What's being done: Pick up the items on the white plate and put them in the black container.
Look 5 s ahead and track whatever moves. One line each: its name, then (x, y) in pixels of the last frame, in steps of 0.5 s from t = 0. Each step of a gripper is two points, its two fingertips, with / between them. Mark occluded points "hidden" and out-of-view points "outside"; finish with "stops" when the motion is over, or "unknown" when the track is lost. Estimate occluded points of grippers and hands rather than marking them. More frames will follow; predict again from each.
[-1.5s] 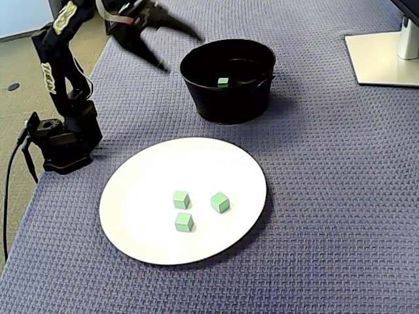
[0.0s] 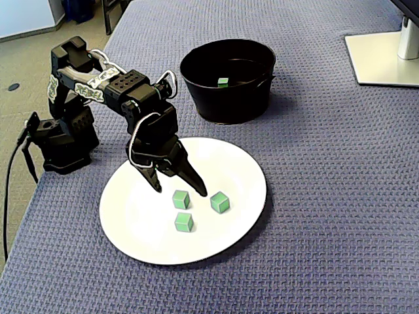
green cube: (181, 200) (181, 200) (181, 200) (172, 164) (160, 119) hidden hidden hidden hidden hidden hidden
gripper: (159, 192)/(190, 204) (162, 194)/(188, 203) (164, 199)/(179, 203) (165, 201)/(168, 202) (156, 154)/(158, 154) outside (211, 77)/(212, 76) (203, 68)/(215, 56) (123, 50)/(140, 26) (106, 194)/(129, 200) (143, 218)/(174, 229)

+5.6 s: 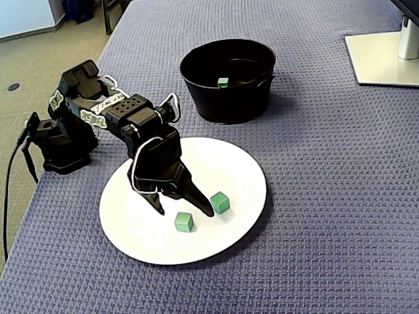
green cube: (184, 222) (184, 222) (178, 223) (167, 221) (141, 181) (153, 49) (177, 57) (202, 65) (221, 73) (220, 84) (220, 86)
gripper: (163, 216)/(197, 226) (166, 221)/(187, 227) (165, 224)/(177, 227) (165, 224)/(167, 225) (121, 200)/(124, 201) (159, 27)/(161, 25) (220, 19)/(220, 17) (227, 71)/(227, 69) (221, 79)/(223, 69) (198, 19)/(206, 4) (170, 104)/(183, 97)

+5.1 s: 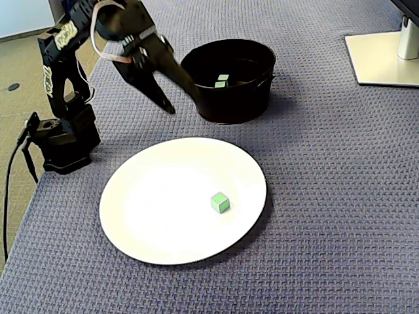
green cube: (220, 202) (220, 202) (220, 202) (218, 202) (207, 200) (197, 198) (190, 141) (186, 48) (194, 33) hidden hidden
gripper: (175, 120)/(188, 118) (191, 176)/(204, 186) (202, 199)/(216, 210) (209, 202)/(223, 212) (210, 198)/(215, 201) (205, 202)/(206, 203) (156, 102)/(158, 100) outside (202, 69)/(202, 67) (207, 77)/(209, 67) (188, 57)/(189, 50)

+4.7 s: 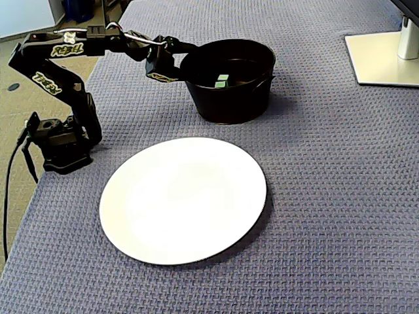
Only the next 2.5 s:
gripper: (205, 78)/(208, 62) (165, 41)/(165, 41) (116, 121)/(116, 121) (124, 139)/(124, 139) stops

